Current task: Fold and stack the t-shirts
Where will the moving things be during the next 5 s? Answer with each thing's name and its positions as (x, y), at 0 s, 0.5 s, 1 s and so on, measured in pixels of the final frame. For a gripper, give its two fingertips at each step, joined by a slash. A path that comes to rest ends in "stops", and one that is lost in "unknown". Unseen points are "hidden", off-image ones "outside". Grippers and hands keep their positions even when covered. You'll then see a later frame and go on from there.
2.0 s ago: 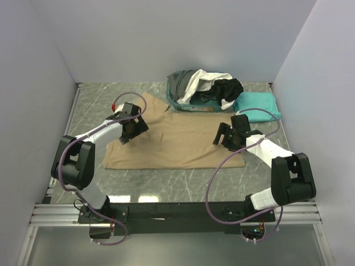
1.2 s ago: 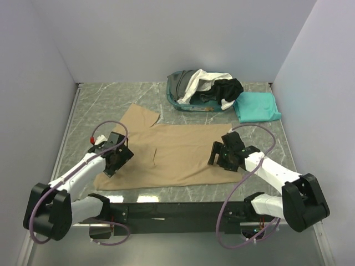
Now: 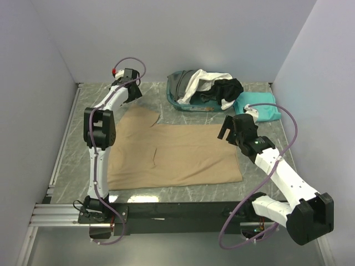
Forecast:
robot's left gripper: (121, 105)/(135, 98) (125, 108)/(135, 104) (131, 106)/(132, 105) (132, 106)/(132, 106) (132, 106)/(132, 106) (132, 106)/(132, 106) (132, 106)/(132, 106) (127, 114)/(127, 114) (128, 121)/(128, 121) (122, 138)/(122, 138) (115, 144)/(115, 144)
robot's right gripper: (222, 133)/(239, 139) (223, 136)/(240, 142) (222, 136)/(238, 142) (222, 120)/(235, 126) (226, 118)/(237, 122) (226, 122)/(233, 125) (230, 124)/(230, 124) (230, 123)/(230, 123) (229, 127)/(229, 127) (231, 127)/(231, 127) (235, 129)/(235, 129)

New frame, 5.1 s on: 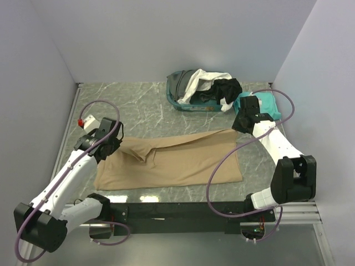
tan t-shirt: (169, 161) (169, 163) (169, 164) (169, 163) (166, 159) (155, 150) (154, 147) (156, 144) stops
robot's left gripper: (114, 145)/(114, 145) (110, 152)/(110, 152) (107, 171)/(121, 155) (120, 159)/(135, 145) (124, 149)/(137, 137) (135, 102)/(147, 92) (147, 97)/(158, 87) (163, 92)/(174, 85) (140, 81)/(154, 71) (128, 159)/(145, 149) (131, 191)/(143, 182)
robot's right gripper: (237, 129)/(237, 129) (238, 133)/(238, 133) (238, 139)/(248, 143) (212, 134)/(227, 137) (198, 150)/(212, 150) (173, 184)/(187, 177) (173, 170)/(188, 164) (179, 163)/(194, 160) (178, 165)/(193, 160) (175, 176)/(189, 169) (176, 179)/(189, 172)

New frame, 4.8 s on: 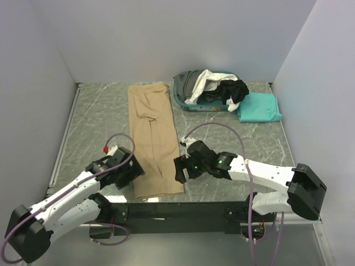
tan t-shirt: (155, 141) (155, 141) (155, 141) (155, 141) (154, 137) (153, 130) (153, 123) (153, 119) stops
robot's left gripper: (129, 182)/(144, 172) (137, 196)/(143, 191) (138, 196)/(138, 195) (139, 195)/(139, 194) (142, 187)/(142, 186) (139, 155)/(140, 155) (132, 129)/(133, 129) (133, 124)/(134, 123) (125, 125)/(138, 114) (124, 142)/(138, 130) (126, 162)/(136, 153)
robot's right gripper: (176, 179)/(189, 172) (177, 184)/(190, 177) (180, 190)/(191, 185) (183, 192)/(183, 192) (181, 184)/(181, 184) (171, 149)/(171, 149) (169, 123)/(169, 123) (169, 118)/(169, 118) (165, 115)/(177, 113) (168, 135)/(181, 132) (170, 145)/(181, 143)

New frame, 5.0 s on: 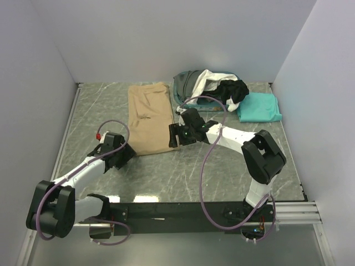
tan t-shirt: (153, 119) (153, 119) (151, 120) (157, 134) (163, 146) (163, 144) (163, 142) stops
robot's left gripper: (126, 162)/(136, 153) (130, 155)/(133, 152) (133, 153)/(133, 153) (138, 169)/(138, 168) (137, 167)/(137, 167) (134, 152)/(134, 152) (136, 132)/(136, 132) (134, 123)/(134, 123) (136, 123)/(136, 123) (130, 123)/(144, 112) (123, 122)/(138, 110)
robot's right gripper: (170, 146)/(181, 143) (171, 149)/(180, 147) (175, 149)/(176, 149) (184, 163)/(184, 163) (191, 176)/(191, 176) (190, 158)/(190, 158) (185, 138)/(185, 138) (183, 129)/(183, 129) (181, 122)/(181, 122) (174, 116)/(186, 116) (181, 116)/(195, 116)

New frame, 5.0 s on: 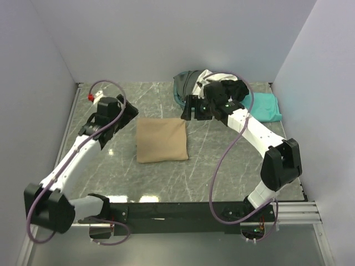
tan t-shirt: (162, 140) (162, 140) (162, 140) (182, 133) (211, 128) (243, 121) (258, 111) (265, 102) (263, 99) (259, 102) (261, 107)
robot's left gripper: (122, 122)/(137, 110) (113, 139)/(127, 126) (110, 142)/(125, 128) (107, 143)/(121, 128) (106, 144)/(120, 129) (104, 144)/(118, 129) (103, 145)/(117, 130) (103, 146)/(117, 131) (102, 146)/(116, 131) (102, 146)/(116, 131) (103, 144)/(117, 128)
robot's right gripper: (181, 117)/(195, 117) (176, 135)/(190, 134) (174, 137)/(185, 137) (187, 134)/(187, 134) (227, 117)/(227, 117) (254, 107)/(254, 107) (269, 96)/(269, 96) (283, 87)/(283, 87) (276, 83)/(276, 83) (269, 89)/(269, 89) (275, 96)/(275, 96)

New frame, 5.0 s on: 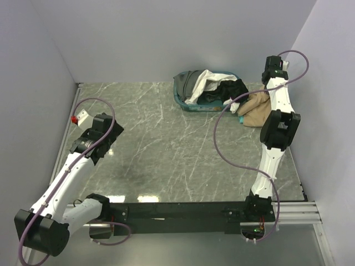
robot's left gripper: (103, 143)/(117, 128) (106, 141)/(120, 126) (105, 139)/(118, 124) (106, 140)/(120, 125) (106, 141)/(120, 126) (106, 141)/(120, 126) (108, 141)/(122, 127) (110, 139)/(124, 124) (110, 138)/(125, 124) (107, 133)/(121, 118) (105, 143)/(118, 128)
robot's right gripper: (276, 96)/(276, 96) (271, 91)/(283, 94) (262, 92)/(274, 99) (247, 106)/(255, 113) (249, 107)/(249, 107) (249, 97)/(249, 97) (251, 88)/(251, 88) (247, 86)/(247, 86) (241, 81)/(249, 88) (244, 83)/(257, 90) (246, 121)/(259, 129)

